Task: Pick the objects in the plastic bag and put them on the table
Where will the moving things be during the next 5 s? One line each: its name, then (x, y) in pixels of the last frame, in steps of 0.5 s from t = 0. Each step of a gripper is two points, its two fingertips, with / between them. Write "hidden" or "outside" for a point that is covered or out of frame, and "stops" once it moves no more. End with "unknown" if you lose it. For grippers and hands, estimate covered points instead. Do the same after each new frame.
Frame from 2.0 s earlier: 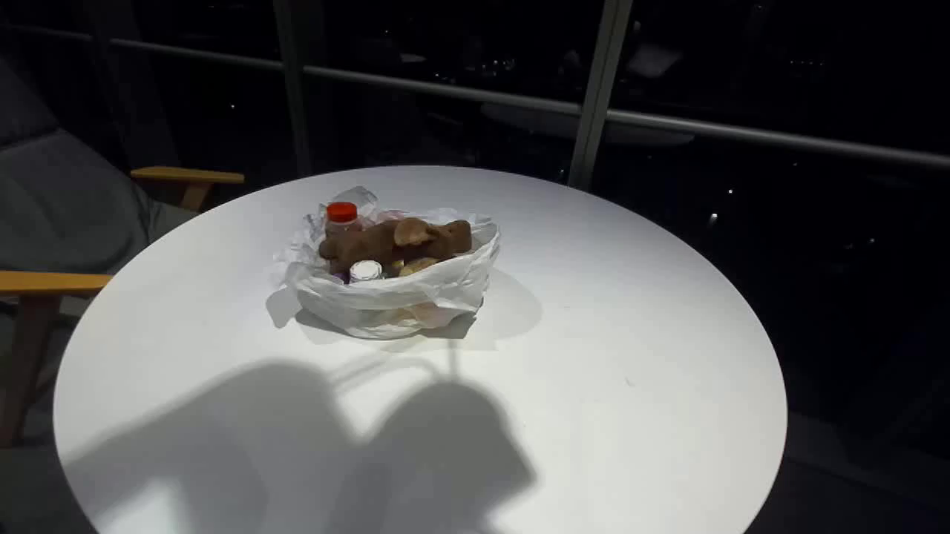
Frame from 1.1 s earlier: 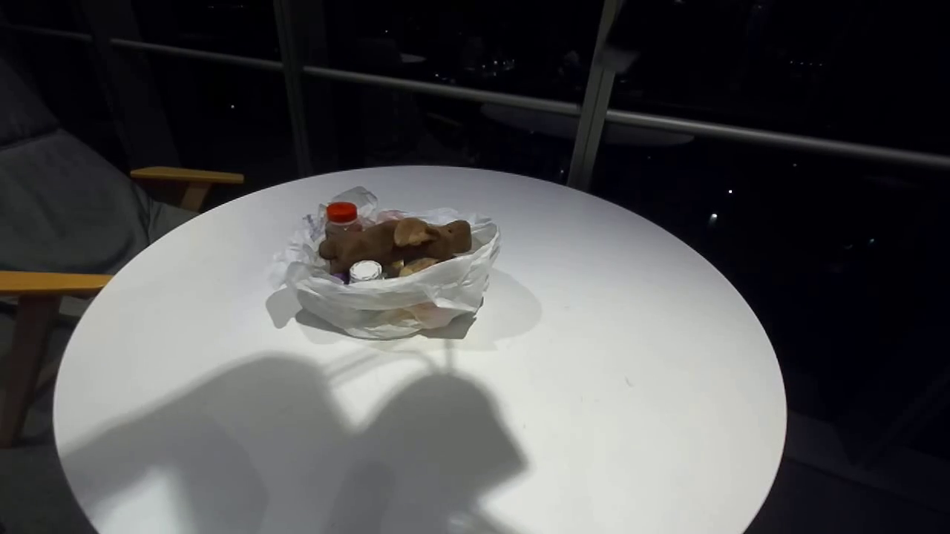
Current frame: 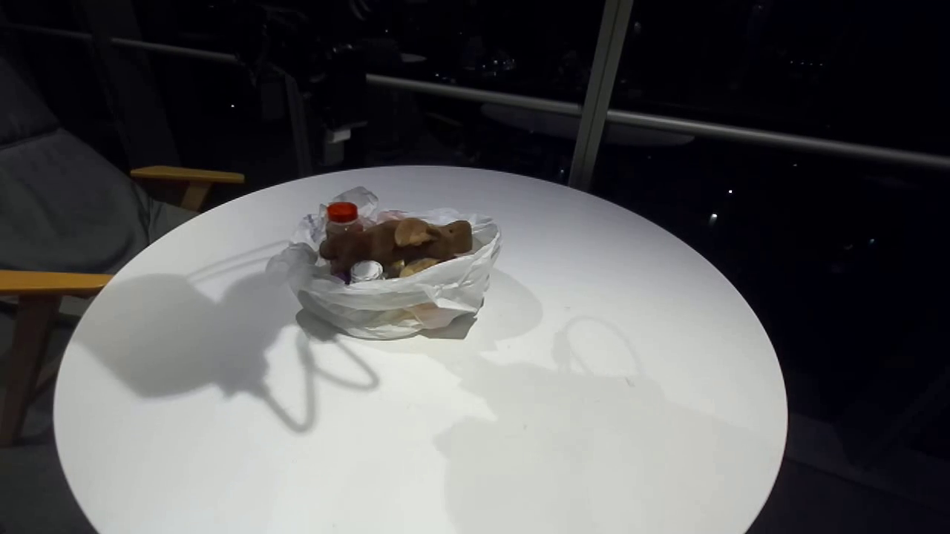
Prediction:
brown plush moose: (396, 246) (396, 246) (396, 246) (396, 245) (391, 242) (402, 213) (421, 208) (458, 265) (497, 306) (530, 347) (580, 386)
gripper: (331, 159)/(275, 120) (367, 220)/(327, 183) (411, 244)/(376, 211) (422, 249)/(393, 220) (407, 237)/(396, 225) (418, 206)/(413, 201) (443, 176)/(436, 170) (510, 256)/(500, 247) (532, 285)/(523, 278) (568, 290)/(532, 259) (565, 230)/(497, 180)

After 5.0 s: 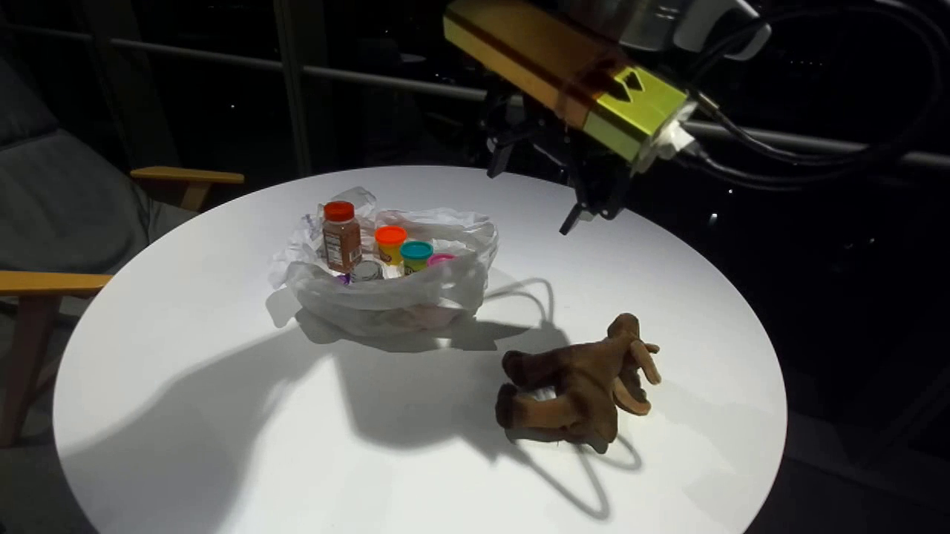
white pill bottle: (368, 289) (368, 289) (368, 289) (368, 289) (368, 289) (369, 289) (371, 288) (371, 266) (369, 258) (393, 315) (417, 372)
gripper: (565, 230)/(497, 180) (418, 208)/(360, 159) (369, 240)/(316, 201) (391, 281)/(338, 251) (391, 290)/(346, 266) (378, 281)/(350, 267) (383, 283)/(358, 272) (389, 250)/(363, 240) (380, 234)/(348, 221) (422, 309)/(388, 291) (436, 360)/(404, 344)

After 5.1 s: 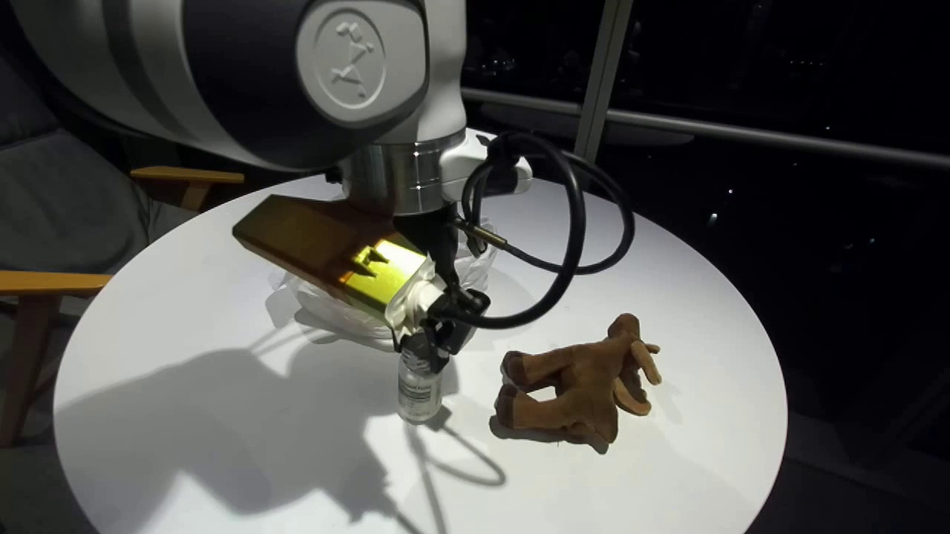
spice jar with red lid: hidden hidden (341, 237) (341, 237) (341, 237) (341, 237) (341, 237) (345, 230) (354, 214) (351, 178) (280, 193)
gripper: (438, 364)/(406, 348) (469, 333)/(406, 302) (377, 220)/(306, 198) (318, 189)/(246, 176) (332, 199)/(265, 192) (340, 208)/(279, 201) (360, 214)/(303, 206) (361, 224)/(325, 219) (366, 204)/(339, 200) (372, 156)/(343, 154) (281, 142)/(245, 142)

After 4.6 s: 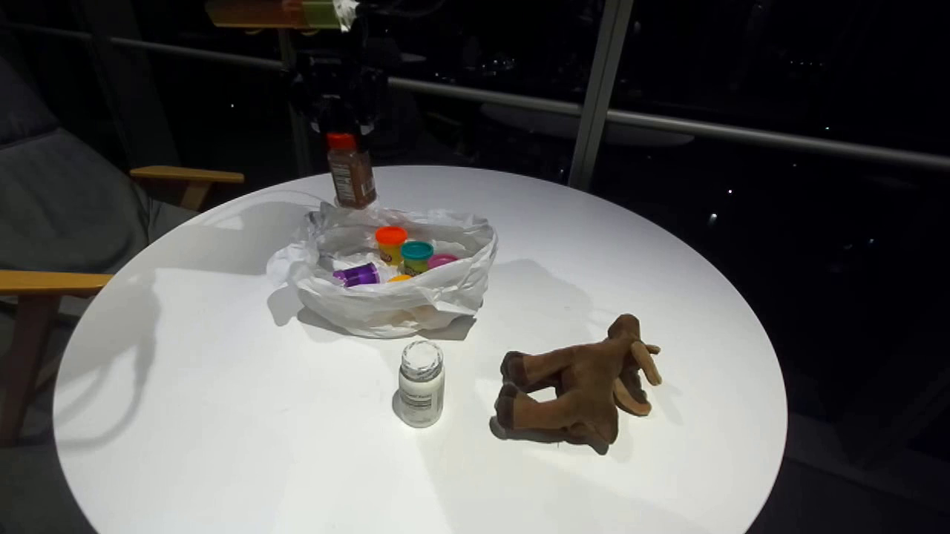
spice jar with red lid: (350, 171) (263, 198) (175, 225) (184, 265) (201, 291) stops
gripper: (364, 150)/(334, 148) (255, 145)/(217, 145) (194, 201)/(154, 196) (202, 244)/(165, 236) (219, 271)/(183, 265) (237, 255)/(178, 248) (264, 198)/(193, 190) (289, 199)/(220, 190) (289, 200)/(220, 192) (333, 206)/(274, 212) (365, 225)/(312, 230)

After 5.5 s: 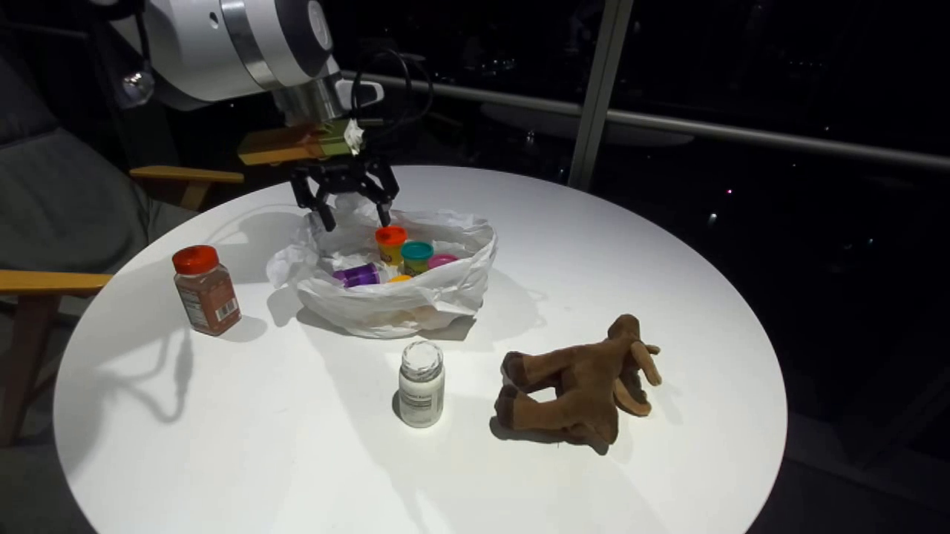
Play-Doh tub with orange lid: (392, 246) (392, 246) (390, 246) (387, 242) (372, 217) (326, 215) (302, 256) (293, 310) (287, 332) (281, 347) (279, 352)
gripper: (385, 223)/(334, 228) (403, 228)/(355, 232) (408, 237)/(371, 239) (406, 239)/(380, 240) (394, 209)/(367, 210) (352, 197)/(321, 199) (311, 234)/(275, 241) (316, 288)/(275, 295) (302, 330)/(258, 339) (322, 315)/(244, 333) (328, 228)/(257, 227)

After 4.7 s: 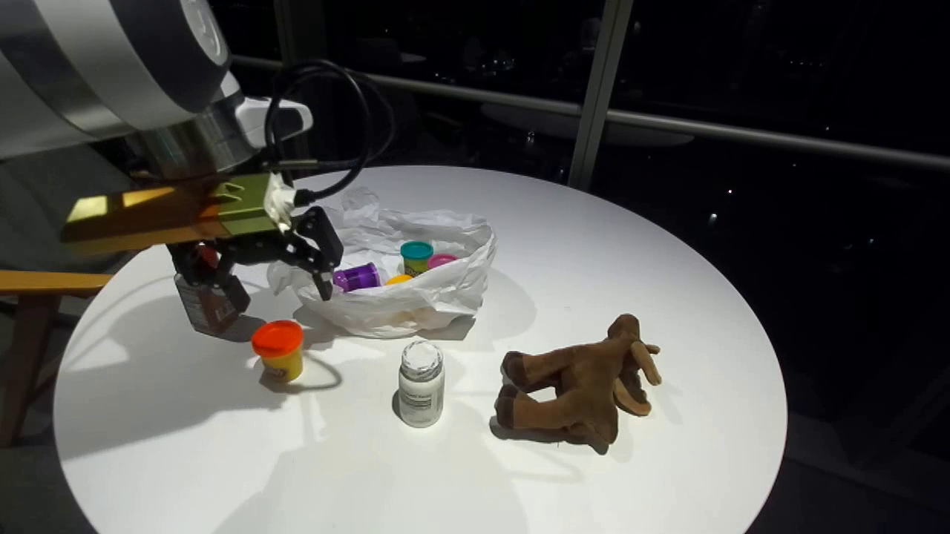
Play-Doh tub with teal lid: (417, 261) (417, 261) (417, 261) (417, 261) (417, 261) (417, 261) (417, 261) (417, 261) (413, 256) (406, 221) (378, 221)
gripper: (324, 295)/(247, 308) (345, 195)/(278, 192) (399, 195)/(339, 195) (415, 227)/(359, 229) (426, 244)/(373, 248) (434, 240)/(383, 245) (446, 234)/(395, 241) (442, 250)/(399, 254) (435, 253)/(406, 256) (454, 216)/(424, 219) (402, 201)/(366, 203)

